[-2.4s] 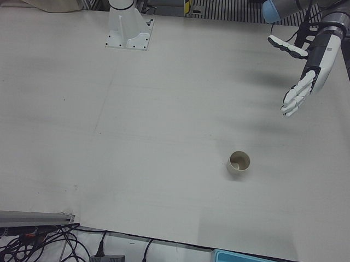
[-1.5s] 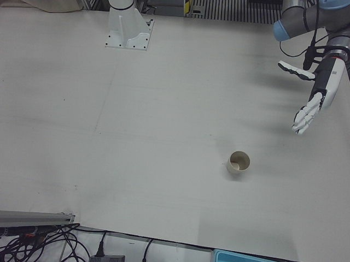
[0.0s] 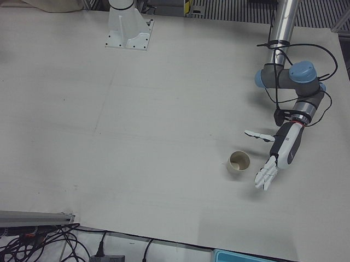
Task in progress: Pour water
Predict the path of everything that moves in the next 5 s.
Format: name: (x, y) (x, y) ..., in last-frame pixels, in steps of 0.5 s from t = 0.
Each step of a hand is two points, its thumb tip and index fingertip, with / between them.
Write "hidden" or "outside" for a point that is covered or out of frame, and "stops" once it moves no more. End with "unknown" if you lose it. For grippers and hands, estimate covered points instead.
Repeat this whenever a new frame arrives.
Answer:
beige cup: (238, 163) (238, 163) (237, 162) (235, 161) (233, 160) (233, 160) (227, 157) (211, 149) (195, 141) (188, 139) (182, 138)
white five-fingered robot hand: (245, 132)/(256, 183) (235, 138)/(245, 186) (228, 141)/(236, 186) (225, 142)/(229, 180) (222, 143)/(223, 174) (221, 147)/(223, 170) (216, 147)/(218, 166) (200, 138)/(202, 158) (183, 129)/(185, 150) (175, 127)/(177, 149) (169, 127)/(171, 149)

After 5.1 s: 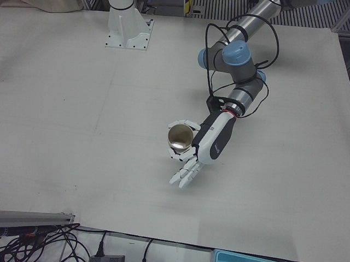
beige cup: (180, 138) (180, 138) (180, 138) (179, 138) (159, 131) (108, 115) (68, 102) (36, 94) (24, 95) (30, 106) (37, 116)
white five-fingered robot hand: (168, 127)/(170, 149) (168, 127)/(170, 149) (168, 127)/(170, 149) (166, 127)/(168, 149) (149, 120)/(147, 142) (104, 103)/(96, 125) (66, 91)/(54, 113) (34, 84)/(20, 105) (21, 85)/(6, 107) (27, 94)/(12, 119) (33, 104)/(17, 130)

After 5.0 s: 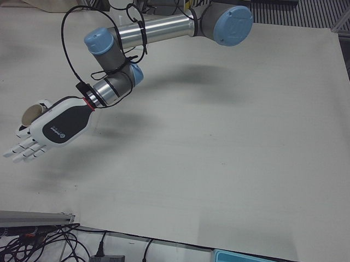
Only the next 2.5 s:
beige cup: (37, 116) (107, 131) (178, 146) (218, 154) (228, 155) (236, 155)
white five-fingered robot hand: (33, 104)/(17, 130) (100, 120)/(92, 144) (167, 137)/(166, 158) (205, 145)/(209, 164) (216, 146)/(219, 163) (224, 147)/(227, 163)

